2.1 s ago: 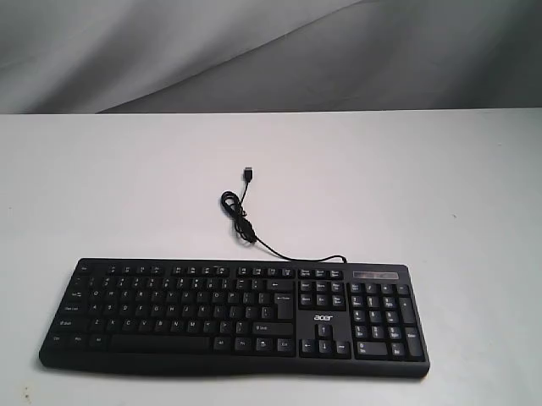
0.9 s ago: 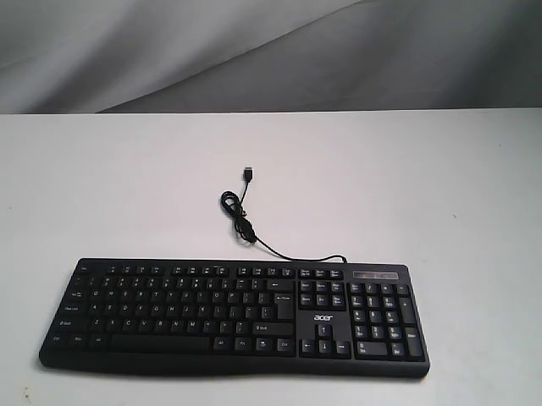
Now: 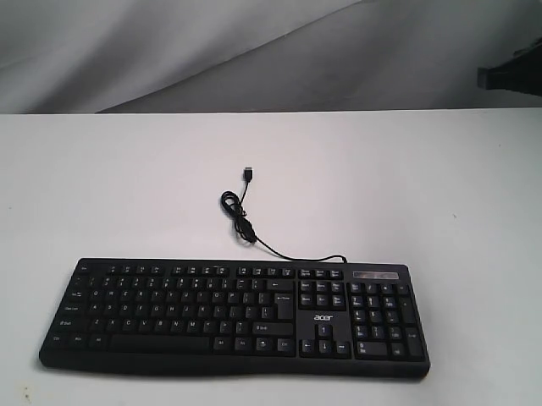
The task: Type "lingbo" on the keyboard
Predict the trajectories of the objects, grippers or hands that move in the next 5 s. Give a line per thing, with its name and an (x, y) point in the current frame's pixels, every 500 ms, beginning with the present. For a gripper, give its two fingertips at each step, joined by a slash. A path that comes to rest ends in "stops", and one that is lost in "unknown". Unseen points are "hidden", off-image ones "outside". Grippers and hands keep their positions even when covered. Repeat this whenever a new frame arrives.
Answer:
robot's right gripper: (521, 60)/(521, 60) (246, 224)/(246, 224) (207, 286)/(207, 286) (208, 303)/(208, 303) (208, 306)/(208, 306) (210, 309)/(210, 309) (210, 307)/(210, 307) (212, 307)/(212, 307) (212, 309)/(212, 309) (195, 288)/(195, 288) (190, 288)/(190, 288)

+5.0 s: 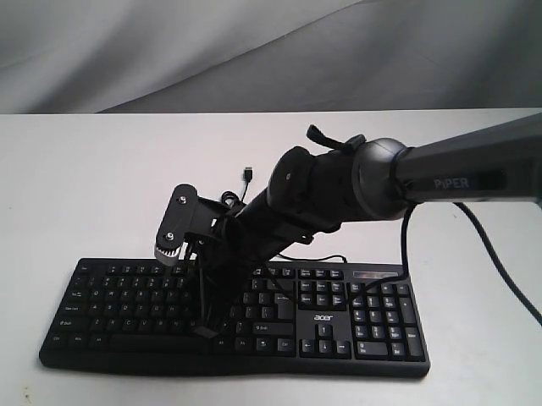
robot's right gripper: (190, 288)/(190, 288) (191, 292)/(191, 292) (194, 294)/(194, 294) (184, 288)/(184, 288) (171, 320)/(171, 320) (167, 324)/(167, 324) (169, 328)/(169, 328) (144, 294)/(144, 294) (144, 304)/(144, 304) (146, 309)/(146, 309) (148, 316)/(148, 316)

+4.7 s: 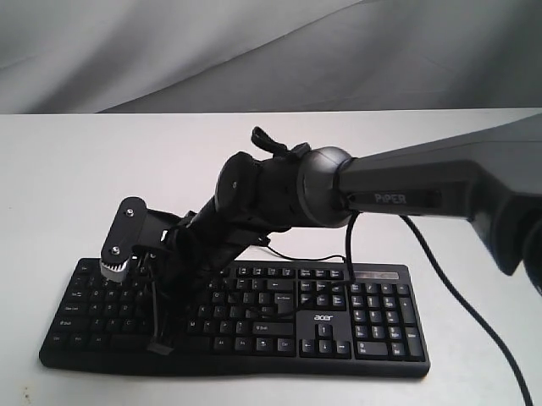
robot's right gripper: (146, 308)/(146, 308) (150, 321)/(150, 321) (152, 324)/(152, 324) (163, 293)/(163, 293) (206, 287)/(206, 287) (208, 290)/(208, 290) (208, 290)/(208, 290) (209, 296)/(209, 296) (195, 181)/(195, 181) outside outside

